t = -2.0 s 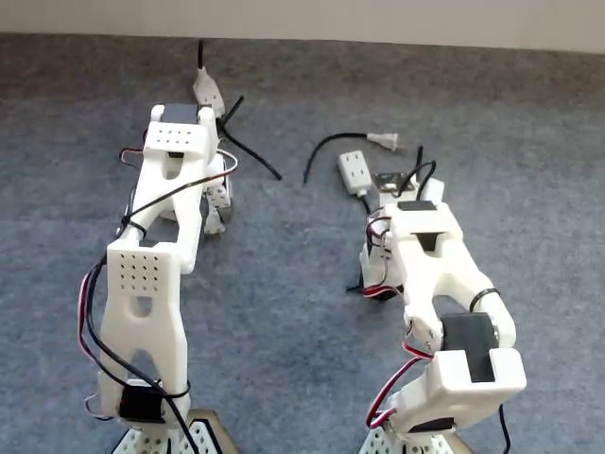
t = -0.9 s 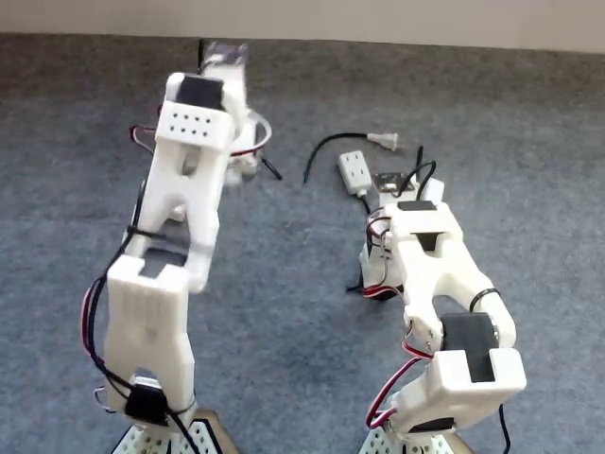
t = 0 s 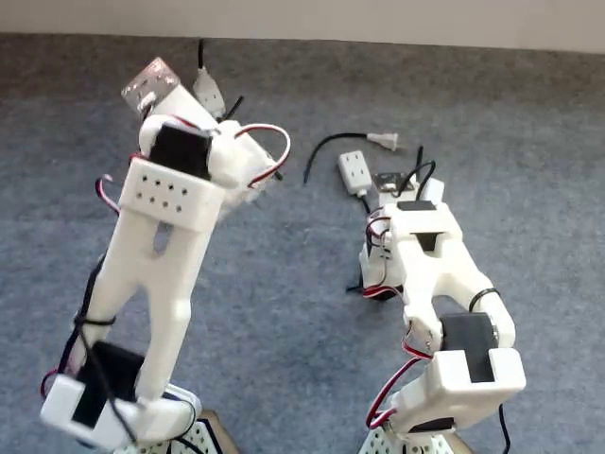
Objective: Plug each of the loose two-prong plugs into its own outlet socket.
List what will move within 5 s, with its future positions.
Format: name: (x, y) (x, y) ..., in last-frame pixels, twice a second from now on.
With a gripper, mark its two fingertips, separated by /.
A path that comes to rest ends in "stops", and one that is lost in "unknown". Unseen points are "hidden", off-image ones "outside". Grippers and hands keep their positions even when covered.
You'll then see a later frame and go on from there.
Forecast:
white two-prong plug with black cord: (222, 168) (229, 153) (236, 156) (248, 166) (248, 177) (252, 198) (262, 211) (258, 208) (223, 191) (185, 180) (163, 174)
white outlet socket with black cord: (421, 218) (421, 218) (427, 218) (422, 215) (422, 215) (423, 215) (425, 217) (433, 222) (441, 228) stops
left gripper: (247, 196)/(255, 187) (272, 173)/(278, 164) (282, 171)/(281, 159) (290, 184)/(290, 171) (285, 181)/(285, 169) (295, 181)/(293, 170) (309, 185)/(306, 176) (309, 190)/(306, 180) (269, 177)/(265, 167) (221, 170)/(217, 160) (183, 178)/(186, 167)
right gripper: (391, 289)/(402, 289) (391, 289)/(402, 289) (377, 264)/(388, 262) (354, 233)/(364, 229) (352, 219)/(362, 216) (354, 202)/(364, 199) (362, 193)/(372, 189) (390, 201)/(400, 199) (417, 238)/(428, 238) (416, 278)/(426, 280) (414, 291)/(424, 293)

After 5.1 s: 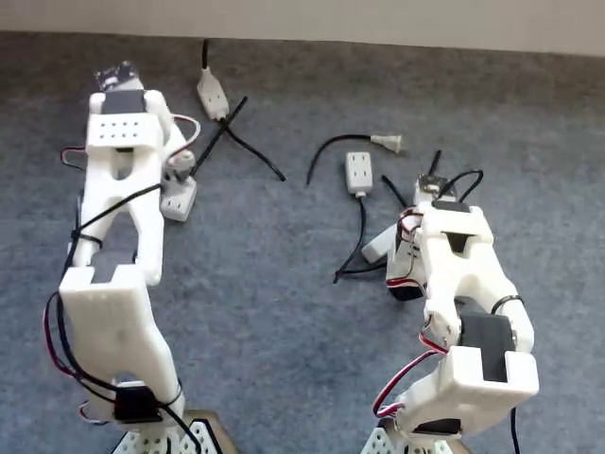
white two-prong plug with black cord: (159, 173) (166, 178) (171, 183) (167, 184) (162, 185) stops
left gripper: (176, 180)/(180, 168) (178, 188)/(184, 177) (179, 194)/(187, 185) (176, 196)/(183, 187) (172, 198)/(180, 189) stops

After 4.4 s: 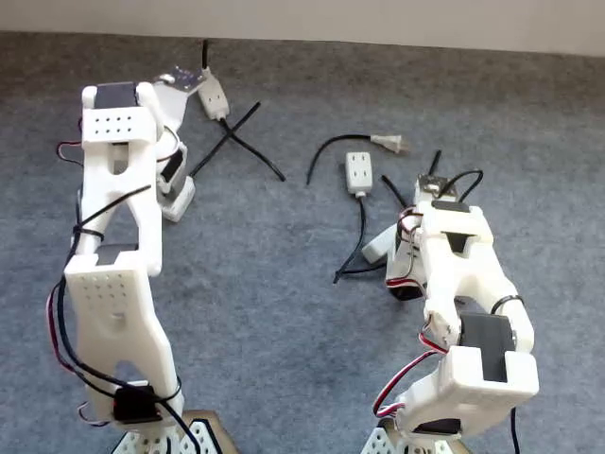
white two-prong plug with black cord: (159, 185) (161, 186) (162, 186) (165, 178) (168, 169) (166, 144) (156, 96) (152, 93) (178, 87) stops
white outlet socket with black cord: (192, 182) (194, 182) (197, 182) (198, 173) (198, 162) (192, 144) (176, 115) (172, 110) (196, 110) stops
left gripper: (168, 200)/(177, 191) (169, 200)/(178, 192) (170, 201)/(179, 193) (173, 194)/(182, 186) (177, 185)/(185, 177) (176, 167)/(185, 160) (168, 134)/(181, 131) (165, 131)/(207, 136) (174, 111)/(216, 92) (165, 148)/(211, 120) (152, 200)/(205, 170)
right gripper: (413, 293)/(423, 295) (413, 293)/(423, 295) (413, 293)/(423, 295) (413, 293)/(423, 295) (413, 293)/(423, 295) (413, 293)/(423, 295) (413, 293)/(423, 295) (413, 293)/(423, 295) (413, 293)/(423, 295) (412, 282)/(423, 284) (411, 268)/(421, 270)

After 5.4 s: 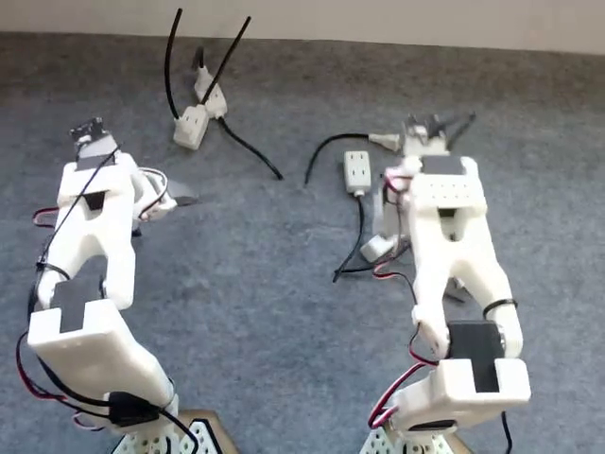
left gripper: (141, 233)/(199, 200) (139, 230)/(196, 198) (138, 229)/(196, 196) (138, 228)/(196, 195) (138, 227)/(196, 194) (189, 201)/(249, 175) (253, 169)/(315, 151) (306, 147)/(364, 135) (312, 161)/(346, 153) (316, 176)/(332, 173) (331, 193)/(341, 191)
right gripper: (400, 246)/(410, 248) (375, 205)/(386, 206) (375, 185)/(390, 185) (387, 172)/(404, 170) (398, 159)/(418, 154) (457, 183)/(474, 182) (528, 217)/(540, 221) (584, 244)/(594, 252) outside outside (592, 267)/(600, 274)

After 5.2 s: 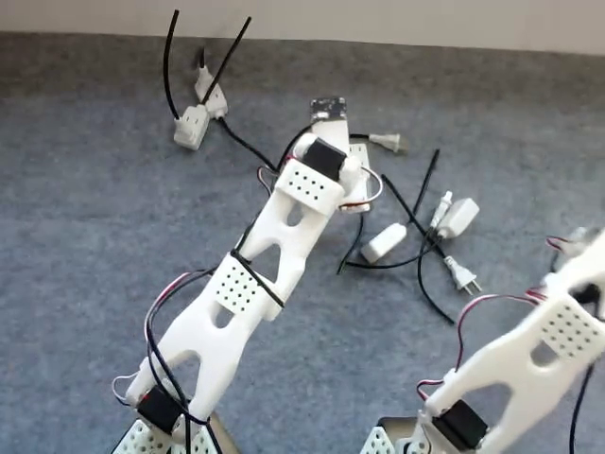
white outlet socket with black cord: (355, 184) (355, 184) (355, 184) (355, 184) (355, 184) (355, 184) (355, 184) (355, 184) (356, 184) (358, 186) (354, 223)
left gripper: (340, 200)/(350, 199) (276, 166)/(285, 164) (246, 161)/(255, 157) (216, 156)/(224, 150) (210, 155)/(217, 149) stops
right gripper: (592, 267)/(600, 274) (487, 208)/(497, 212) (448, 199)/(459, 202) (409, 190)/(420, 191) (402, 216)/(413, 217) (409, 213)/(421, 214) (412, 209)/(424, 208) (389, 229)/(404, 226) (373, 220)/(397, 217) (368, 200)/(392, 201) (361, 236)/(373, 236)

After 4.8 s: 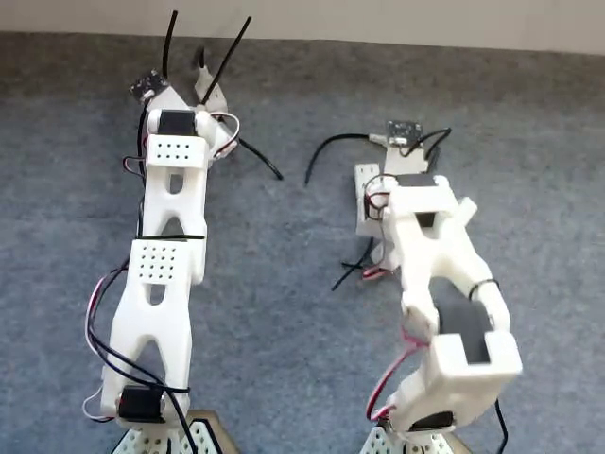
white outlet socket with black cord: (366, 202) (336, 253) (338, 270) (338, 270) (338, 270) (337, 271) (300, 274) (293, 276) stops
white outlet socket with black cord: (398, 233) (404, 236) (404, 236) (404, 236) (404, 236) (406, 237) (399, 241) (393, 257) (416, 274) stops
white outlet socket with black cord: (441, 228) (441, 228) (441, 228) (441, 228) (441, 228) (437, 241) (389, 254) (379, 288) (398, 307) stops
white two-prong plug with black cord: (433, 244) (433, 244) (433, 244) (433, 244) (433, 244) (433, 239) (421, 222) (411, 229) (437, 240) (441, 246) (441, 246)
right gripper: (372, 217)/(383, 218) (346, 266)/(357, 265) (370, 252)/(396, 252) (415, 234)/(438, 240) (442, 227)/(464, 236) (443, 240)/(464, 251) (401, 248)/(423, 253) (391, 253)/(415, 252) (426, 191)/(458, 176) (424, 170)/(473, 125) (412, 155)/(473, 126)

